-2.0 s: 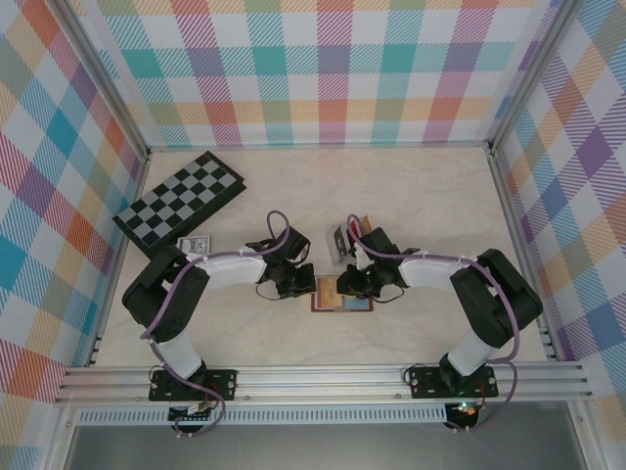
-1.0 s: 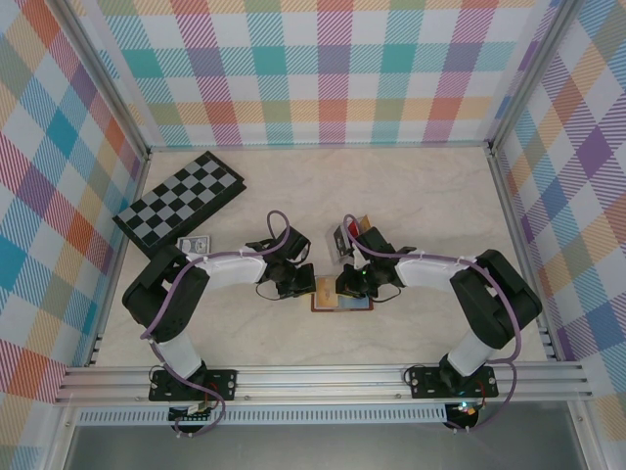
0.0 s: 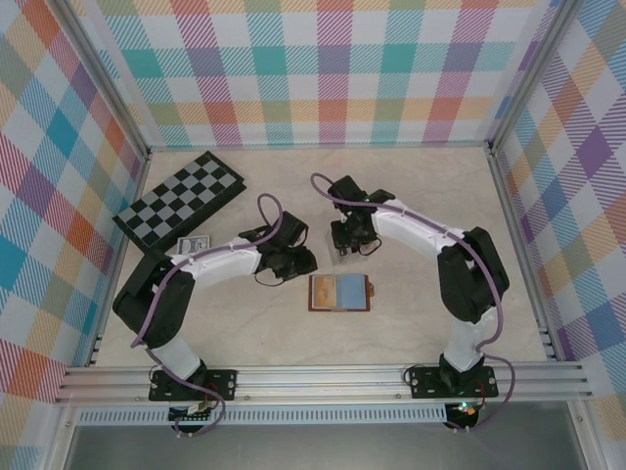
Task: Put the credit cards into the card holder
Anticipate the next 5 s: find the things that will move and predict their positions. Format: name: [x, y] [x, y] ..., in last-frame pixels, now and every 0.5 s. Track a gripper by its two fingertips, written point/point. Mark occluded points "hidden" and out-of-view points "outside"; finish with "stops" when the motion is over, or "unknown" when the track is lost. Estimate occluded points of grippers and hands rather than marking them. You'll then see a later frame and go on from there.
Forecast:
clear plastic card box: [351, 241] [351, 241] [352, 241] [354, 240] [358, 240] [359, 239] [360, 239] [361, 238] stops
black credit card: [340, 241] [340, 241] [341, 241] [343, 241] [347, 241] [349, 241] [349, 241] hidden hidden hidden [354, 243]
robot's left gripper: [302, 271]/[311, 268] [295, 265]/[304, 261] [289, 264]/[298, 259] stops
robot's right gripper: [340, 242]/[351, 240] [339, 238]/[350, 235] [342, 237]/[351, 232] [345, 233]/[351, 230] [348, 232]/[349, 231] [348, 228]/[349, 227] [346, 235]/[353, 232] [347, 239]/[357, 234] [353, 236]/[362, 231] [359, 234]/[363, 231] [361, 231]/[365, 228]

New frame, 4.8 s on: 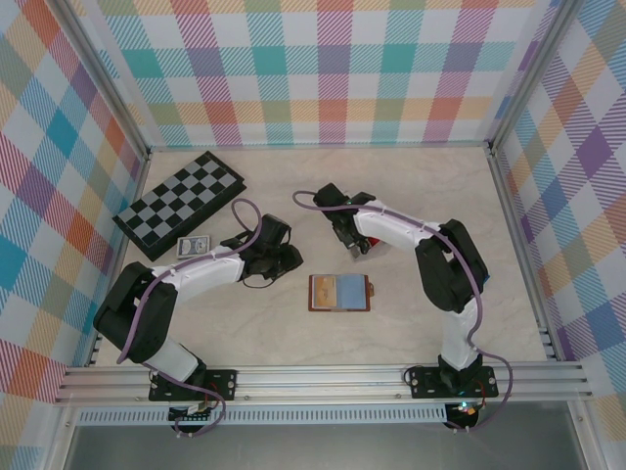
clear plastic card box: [367, 237] [364, 239] [362, 240] [360, 242] [358, 244] [359, 243] [362, 241] [363, 241] [364, 240] [366, 239] [355, 243]
robot's right gripper: [362, 230]/[364, 229] [358, 234]/[368, 230] [354, 241]/[363, 239] [342, 248]/[353, 246] [344, 247]/[356, 241] [347, 244]/[358, 238] [354, 238]/[361, 234] [351, 243]/[362, 237] [356, 238]/[363, 234] [358, 237]/[367, 232] [350, 240]/[358, 237]

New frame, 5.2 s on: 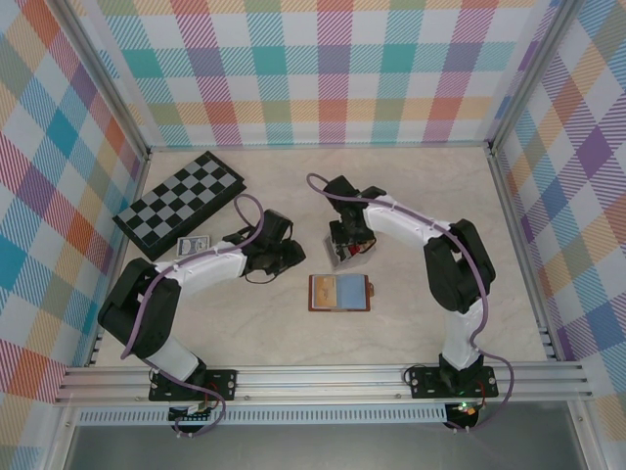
black credit card: [340, 248] [333, 252] [333, 253] hidden hidden hidden hidden hidden hidden [347, 244] [352, 213]
robot's left gripper: [290, 262]/[299, 256] [305, 251]/[314, 244] [310, 249]/[320, 241] [292, 248]/[302, 239] [291, 249]/[301, 240] [290, 253]/[300, 244] [290, 253]/[300, 243] [290, 253]/[300, 243] [291, 253]/[300, 244] [292, 248]/[302, 239] [311, 221]/[321, 207]
robot's right gripper: [342, 243]/[350, 241] [336, 238]/[346, 236] [333, 245]/[343, 243] [330, 254]/[340, 249] [335, 250]/[344, 243] [344, 243]/[350, 239] [349, 240]/[350, 240] [342, 245]/[346, 243] [343, 249]/[347, 246] [347, 233]/[347, 233] [359, 216]/[359, 216]

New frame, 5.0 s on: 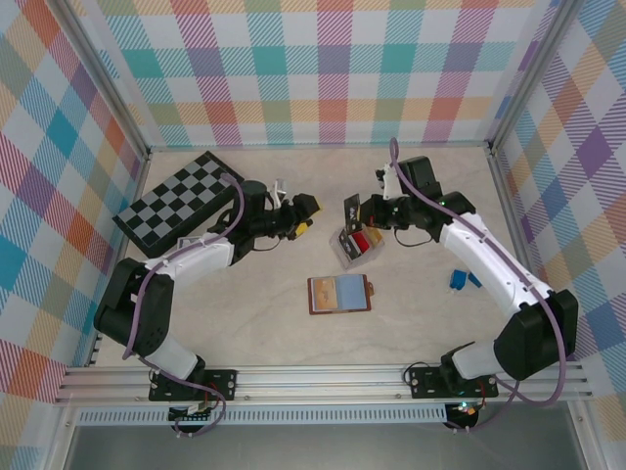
black credit card: [352, 213] [339, 214] [339, 212] [339, 210] [341, 208] [345, 206] [350, 205] [352, 205] [356, 210] [358, 213] [364, 218]
black credit card: hidden hidden hidden hidden hidden [343, 209] [343, 209] [344, 210] [344, 214] [338, 222] [334, 228]
robot's left gripper: [311, 221]/[321, 207] [323, 210]/[330, 195] [334, 213]/[338, 201] [338, 207]/[338, 207] [339, 205]/[340, 202] [340, 205]/[340, 201] [339, 206]/[340, 203] [339, 206]/[339, 205] [338, 211]/[338, 211] [333, 219]/[333, 219] [327, 223]/[327, 223]
robot's right gripper: [359, 215]/[359, 215] [349, 216]/[349, 216] [345, 212]/[346, 213] [345, 213]/[349, 217] [344, 214]/[346, 217] [350, 212]/[353, 215] [354, 210]/[356, 213] [356, 210]/[358, 213] [360, 214]/[362, 217] [363, 218]/[364, 219] [368, 223]/[370, 223]

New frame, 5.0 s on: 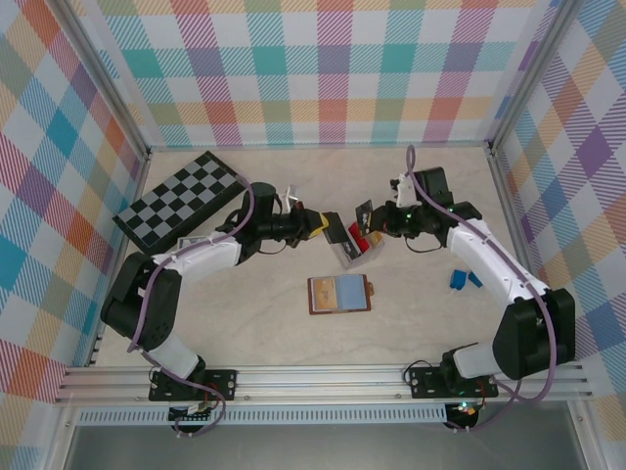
black credit card: [364, 218] [346, 240] [347, 244] stops
black credit card: [334, 228] [321, 232] [323, 232] [328, 223] [333, 215] [338, 209] [345, 209] [353, 209] [352, 218] [350, 230] [348, 242]
robot's left gripper: [326, 223]/[326, 223] [313, 228]/[313, 228] [315, 228]/[315, 228] [320, 223]/[320, 223] [326, 212]/[326, 212] [328, 205]/[328, 205] [328, 206]/[328, 204] [323, 216]/[323, 216] [308, 230]/[308, 230] [308, 230]/[308, 230] [314, 231]/[314, 231]
robot's right gripper: [368, 223]/[369, 224] [353, 243]/[354, 243] [350, 247]/[355, 246] [362, 211]/[373, 214] [343, 213]/[352, 220] [341, 214]/[344, 217] [345, 210]/[348, 213] [355, 209]/[356, 210] [350, 237]/[351, 236] [350, 243]/[352, 243] [353, 234]/[362, 233]

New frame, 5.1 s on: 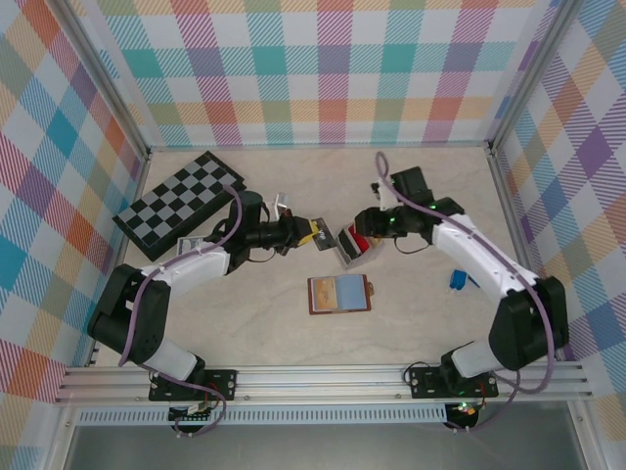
black credit card: [321, 234] [335, 228] [338, 227] [341, 225] [341, 231] [338, 252] [334, 274] [334, 288] [336, 290] [339, 291] [341, 292]
robot's left gripper: [317, 231]/[317, 231] [331, 226]/[331, 226] [334, 225]/[335, 224] [336, 228]/[338, 225] [334, 238]/[334, 238] [325, 281]/[325, 281] [329, 287]/[329, 287] [327, 295]/[327, 295] [335, 295]/[335, 295] [334, 298]/[334, 298] [342, 295]/[343, 295]
robot's right gripper: [356, 227]/[367, 227] [346, 227]/[354, 232] [344, 228]/[344, 228] [347, 225]/[347, 225] [356, 233]/[364, 241] [360, 284]/[378, 290] [359, 289]/[377, 293] [362, 290]/[374, 294] stops

